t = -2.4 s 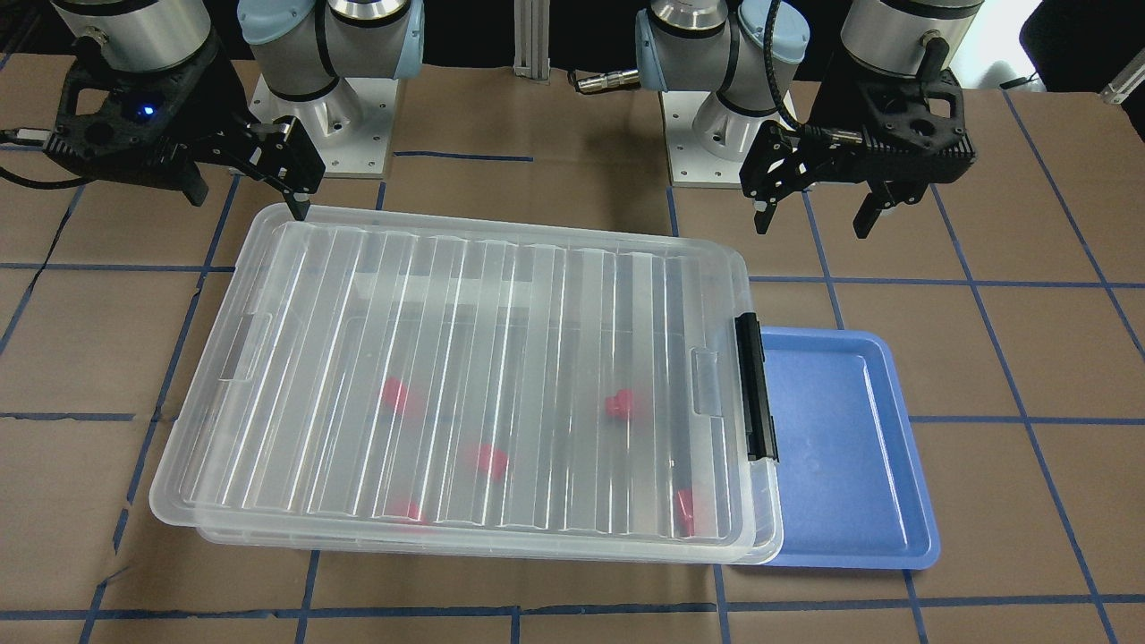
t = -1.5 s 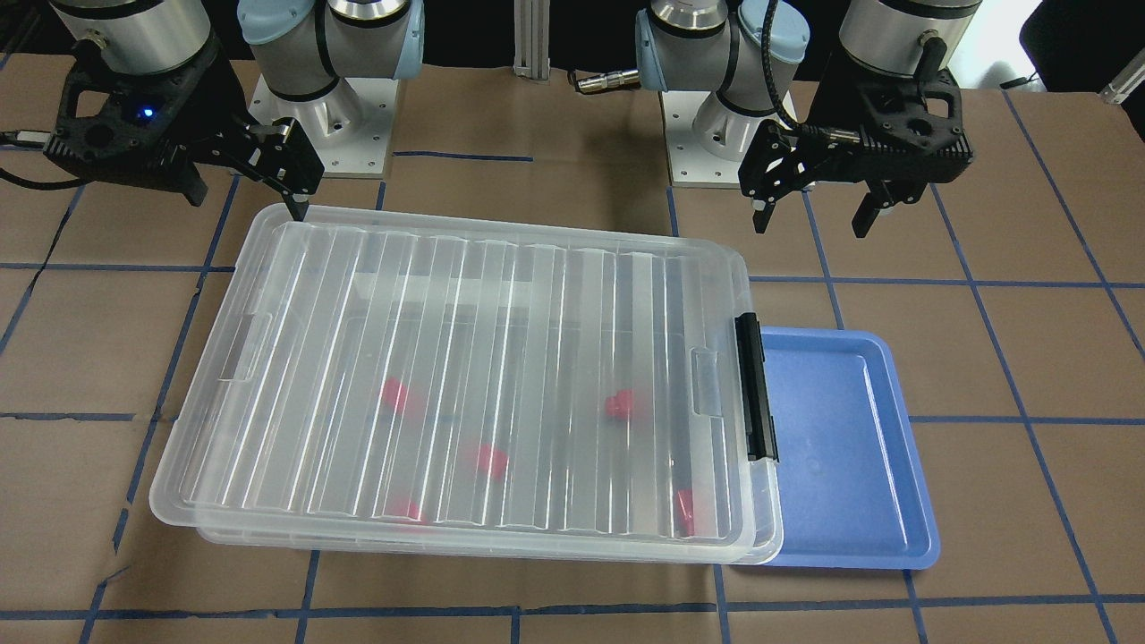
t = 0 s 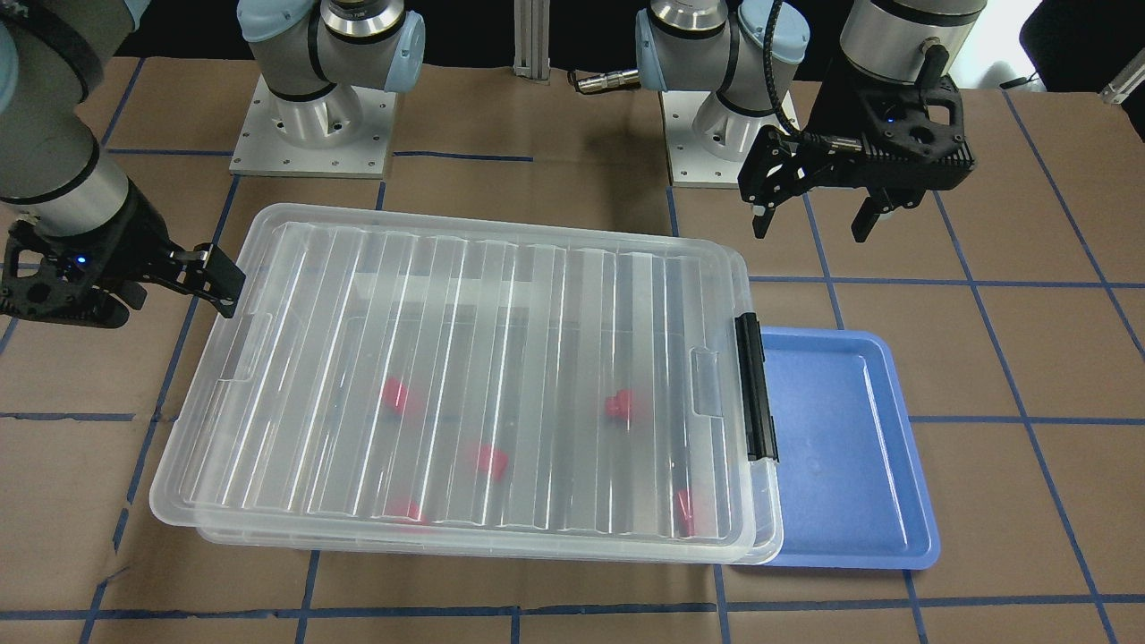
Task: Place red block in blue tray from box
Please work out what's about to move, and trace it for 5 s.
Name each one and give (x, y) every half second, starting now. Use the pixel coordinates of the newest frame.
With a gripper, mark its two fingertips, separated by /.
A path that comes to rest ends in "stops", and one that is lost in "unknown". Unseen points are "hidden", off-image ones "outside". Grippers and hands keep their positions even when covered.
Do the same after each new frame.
clear plastic box lid: (476, 377) (475, 377) (474, 377) (455, 377) (424, 375) (390, 374) (364, 373) (336, 371) (308, 368) (286, 367) (286, 367)
robot's left gripper: (852, 235)/(762, 231) (850, 235)/(760, 231) (851, 235)/(762, 231) (852, 234)/(763, 231) (850, 237)/(761, 233) (848, 240)/(759, 235) (831, 249)/(744, 241) (811, 265)/(726, 247) (795, 296)/(721, 263) (750, 326)/(689, 278) (702, 378)/(669, 317)
robot's right gripper: (228, 308)/(144, 300) (229, 321)/(151, 315) (233, 319)/(157, 314) (223, 317)/(145, 317) (191, 315)/(111, 314) (157, 311)/(77, 309) (126, 307)/(45, 305) (94, 304)/(11, 302) (62, 297)/outside (46, 292)/outside (13, 280)/outside

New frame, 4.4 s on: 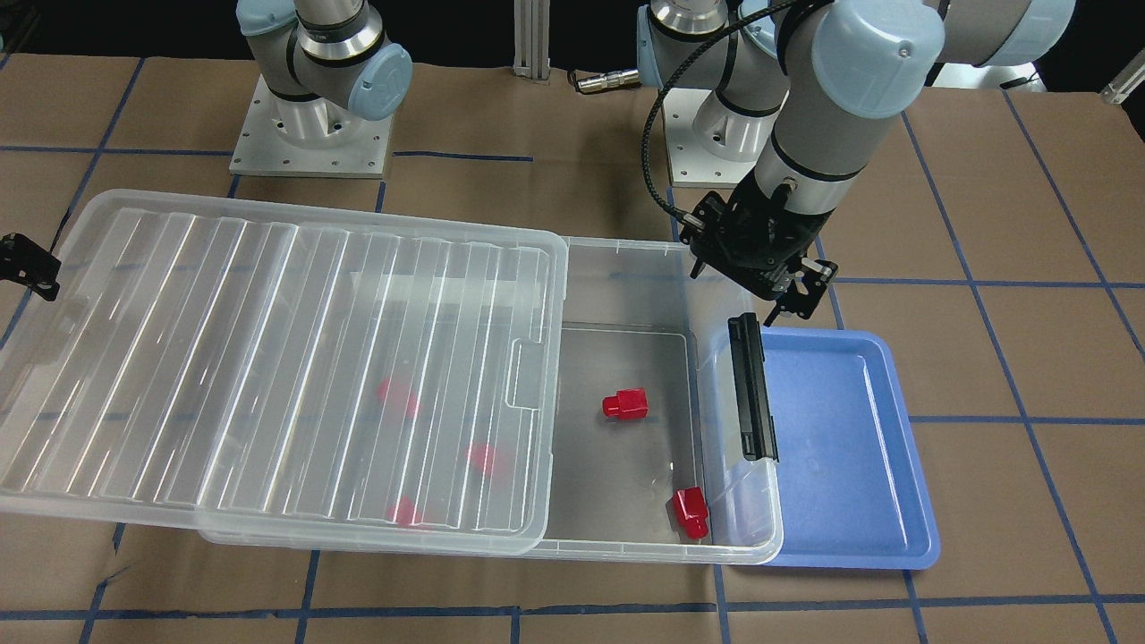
red block: (624, 404) (624, 404) (624, 404) (624, 404) (624, 404) (630, 404) (639, 404) (669, 403) (752, 397) (835, 390) (841, 413)
robot's left gripper: (765, 318)/(700, 274) (715, 367)/(675, 308) (663, 404)/(648, 341) (636, 422)/(629, 362) (634, 423)/(625, 368) (634, 417)/(629, 387) (646, 419)/(641, 396) (686, 395)/(678, 369) (790, 389)/(778, 362) (853, 404)/(844, 377) (849, 432)/(842, 407)
robot's right gripper: (49, 293)/outside (26, 284)/outside (15, 264)/outside (81, 240)/outside (185, 226)/(87, 205) (284, 215)/(189, 196) (298, 201)/(202, 191) (308, 199)/(212, 192) (282, 207)/(187, 196) (133, 227)/(39, 215) outside

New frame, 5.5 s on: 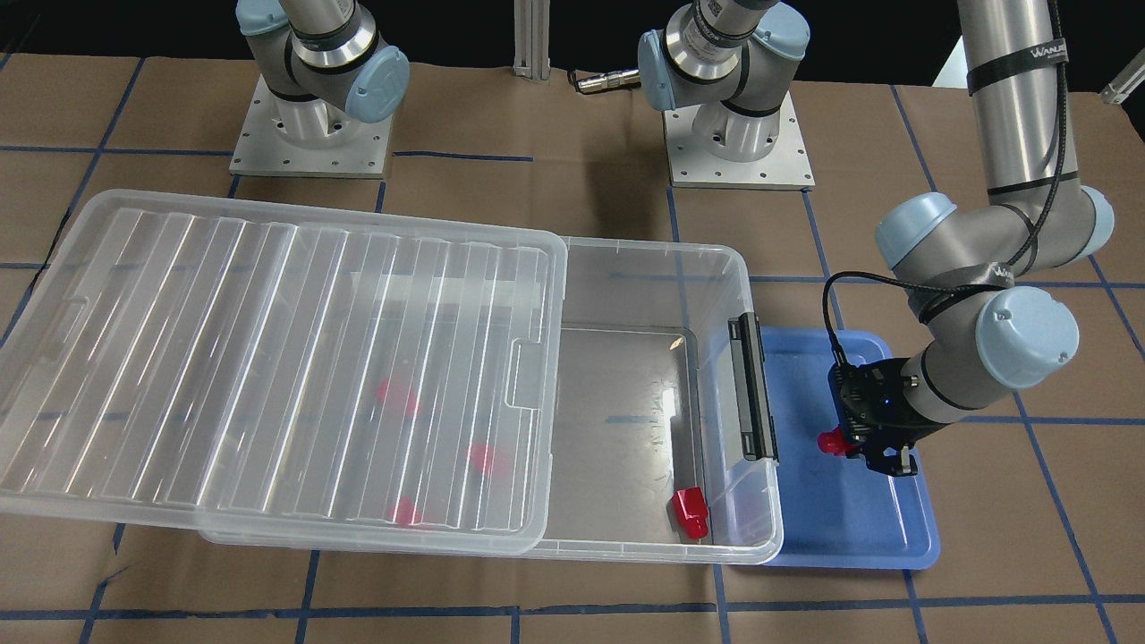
clear plastic box lid: (286, 367) (286, 367) (288, 367) (290, 367) (292, 367) (312, 368) (334, 370) (355, 371) (377, 373) (397, 374) (412, 375)
robot's left gripper: (849, 455)/(843, 430) (853, 470)/(840, 426) (870, 433)/(844, 374) (857, 362)/(812, 296) (835, 291)/(773, 234) (836, 253)/(756, 220) (835, 227)/(748, 213) (835, 196)/(745, 187) (830, 199)/(743, 198) stops
robot's right gripper: outside outside (22, 292)/outside (35, 289)/outside (45, 290)/outside (66, 294)/outside (82, 295)/(10, 281) (107, 295)/(35, 284) (129, 293)/(58, 284) (147, 293)/(76, 286) (166, 293)/(96, 288)

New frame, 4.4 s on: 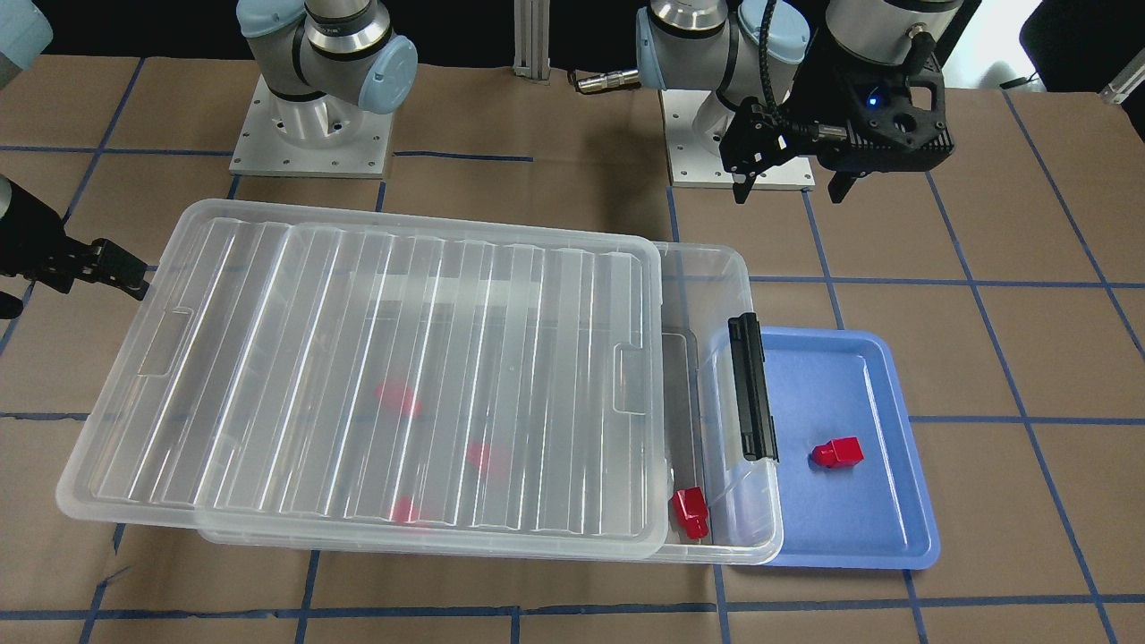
clear plastic box lid: (394, 374) (408, 375) (422, 376) (438, 377) (454, 377) (468, 377) (482, 377) stops
robot's right gripper: (143, 293)/(71, 285) (162, 292)/(92, 287) (175, 295)/(107, 291) (196, 297)/(128, 295) (211, 298)/(143, 296) (225, 294)/(157, 294) (225, 291)/(156, 292) (210, 280)/(134, 279) (238, 235)/(152, 227) (291, 210)/(200, 193) (296, 192)/(204, 174)

